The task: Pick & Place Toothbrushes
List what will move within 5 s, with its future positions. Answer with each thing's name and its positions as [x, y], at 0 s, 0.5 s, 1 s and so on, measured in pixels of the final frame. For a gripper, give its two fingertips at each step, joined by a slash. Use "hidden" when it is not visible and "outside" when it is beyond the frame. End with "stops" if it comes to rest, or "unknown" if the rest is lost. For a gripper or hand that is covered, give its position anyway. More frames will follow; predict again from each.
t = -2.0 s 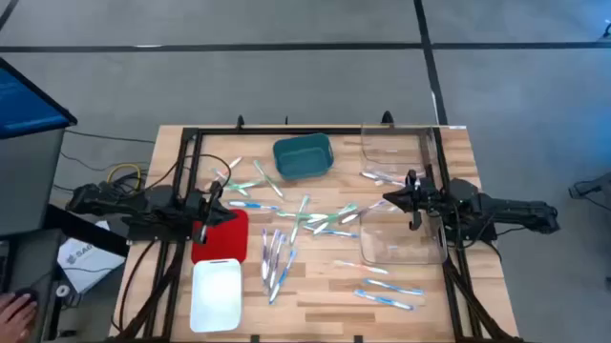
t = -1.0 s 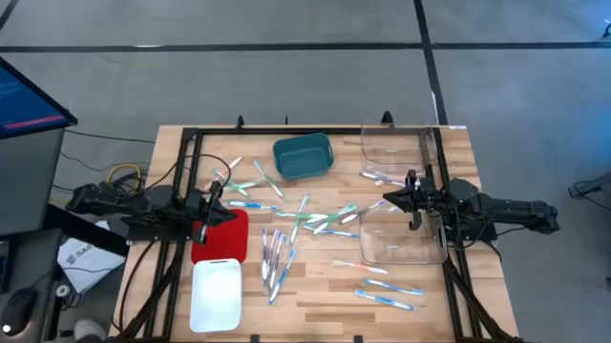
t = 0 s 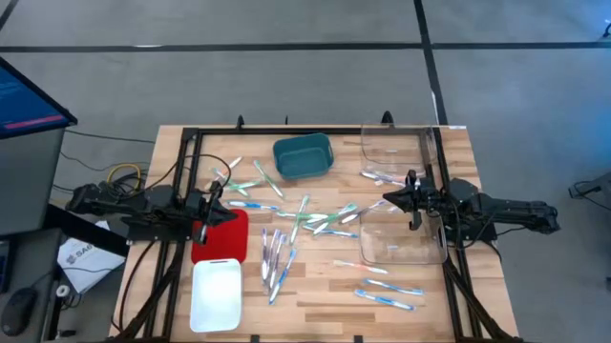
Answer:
robot's left gripper: [239, 217]/[239, 217] [239, 217]/[239, 217] [239, 217]/[239, 217] [239, 217]/[239, 217] [239, 217]/[239, 217] [239, 217]/[239, 217] [239, 217]/[239, 217] [239, 217]/[239, 217] [239, 217]/[239, 217] [239, 217]/[239, 217] [210, 201]/[210, 202]

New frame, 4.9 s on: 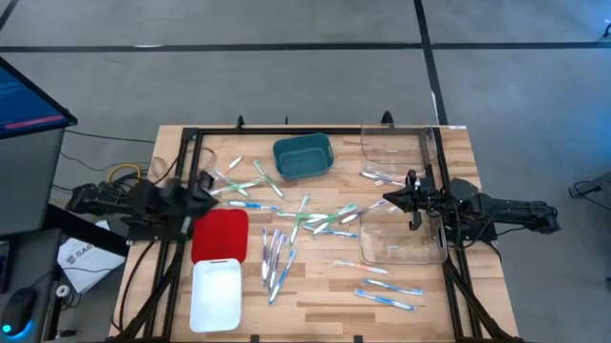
robot's left gripper: [217, 201]/[217, 201] [236, 198]/[236, 199] [236, 190]/[236, 190] [235, 188]/[235, 188] [235, 189]/[235, 189] [241, 193]/[241, 193] [249, 186]/[249, 186] [267, 188]/[267, 188] [288, 191]/[288, 191] [301, 215]/[301, 215] [304, 221]/[304, 221]
robot's right gripper: [383, 196]/[383, 196] [394, 184]/[394, 184] [443, 169]/[443, 169] [428, 166]/[428, 166] [380, 159]/[380, 159] [357, 161]/[357, 161] [355, 163]/[355, 163] [348, 164]/[348, 164] [338, 168]/[338, 168] [338, 171]/[338, 171] [352, 197]/[352, 197]

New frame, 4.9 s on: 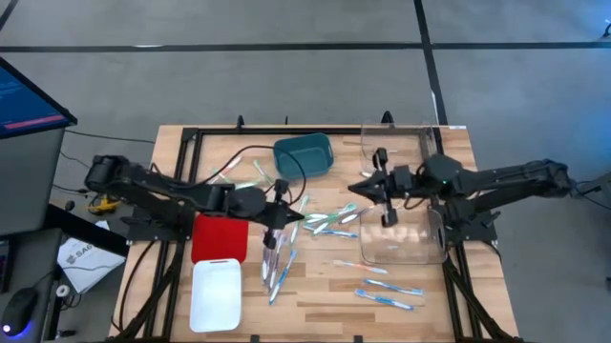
robot's right gripper: [348, 190]/[348, 190] [361, 217]/[361, 217] [362, 224]/[362, 224] [361, 224]/[361, 224] [358, 216]/[358, 216] [358, 216]/[358, 216] [358, 217]/[358, 217] [357, 217]/[357, 217] [357, 217]/[357, 217] [357, 216]/[357, 216] [355, 211]/[355, 211]

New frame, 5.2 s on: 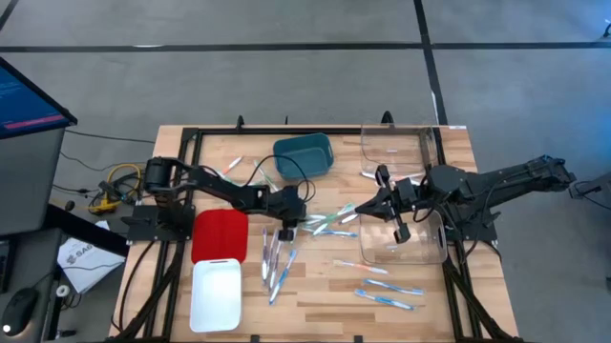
green and white toothbrush: [302, 216] [302, 216] [305, 212] [291, 187] [273, 220] [251, 255] [234, 276] [225, 284] [222, 291] stops
robot's left gripper: [304, 215]/[304, 221] [306, 213]/[305, 218] [306, 208]/[306, 210] [290, 189]/[290, 190] [274, 223]/[275, 223] [256, 254]/[256, 255] [228, 275]/[229, 275] [221, 286]/[221, 287] stops
robot's right gripper: [355, 211]/[355, 211] [355, 211]/[355, 211] [355, 211]/[355, 211] [354, 210]/[354, 210] [350, 184]/[350, 184] [344, 143]/[344, 143] [328, 138]/[328, 138] stops

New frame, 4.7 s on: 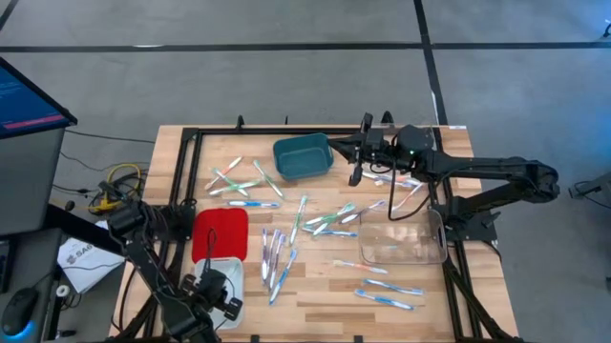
robot's left gripper: [223, 286]/[224, 287] [222, 286]/[225, 288] [217, 282]/[225, 287] [229, 245]/[235, 251] [227, 205]/[233, 212] [220, 177]/[226, 183] [226, 162]/[232, 168] [247, 162]/[251, 168] [254, 189]/[258, 195] [260, 218]/[264, 224] [260, 228]/[264, 233]
robot's right gripper: [326, 141]/[326, 141] [326, 141]/[326, 141] [326, 141]/[326, 141] [326, 142]/[326, 142] [326, 144]/[326, 144] [325, 151]/[325, 151] [326, 152]/[326, 152] [327, 155]/[327, 155] [336, 173]/[336, 173] [336, 196]/[336, 196] [337, 199]/[337, 199]

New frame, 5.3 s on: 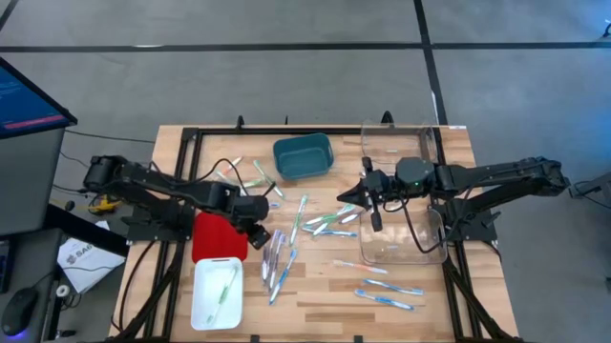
green and white toothbrush: [221, 295] [221, 295] [221, 295] [221, 295] [221, 295] [208, 294] stops
purple and white toothbrush: [264, 254] [264, 254] [264, 254] [264, 255] [262, 255] [256, 252] [259, 242] [274, 219] [300, 208] [302, 212] [303, 212]
white plastic tray: [218, 293] [218, 293] [218, 293] [218, 293] [218, 293] [201, 293] stops
robot's left gripper: [258, 235]/[262, 240] [259, 249]/[263, 254] [261, 247]/[268, 255] [261, 247]/[267, 253] [260, 246]/[262, 249] [260, 247]/[260, 247] [264, 235]/[264, 235] [280, 214]/[280, 214] [301, 204]/[301, 204] [302, 210]/[302, 210] [301, 210]/[301, 210]
robot's right gripper: [337, 199]/[337, 199] [337, 199]/[337, 199] [337, 199]/[337, 199] [337, 199]/[337, 199] [337, 198]/[337, 198] [336, 198]/[336, 198] [337, 198]/[337, 198] [336, 199]/[336, 198] [331, 208]/[330, 196] [312, 222]/[309, 202] [301, 230]/[297, 211]

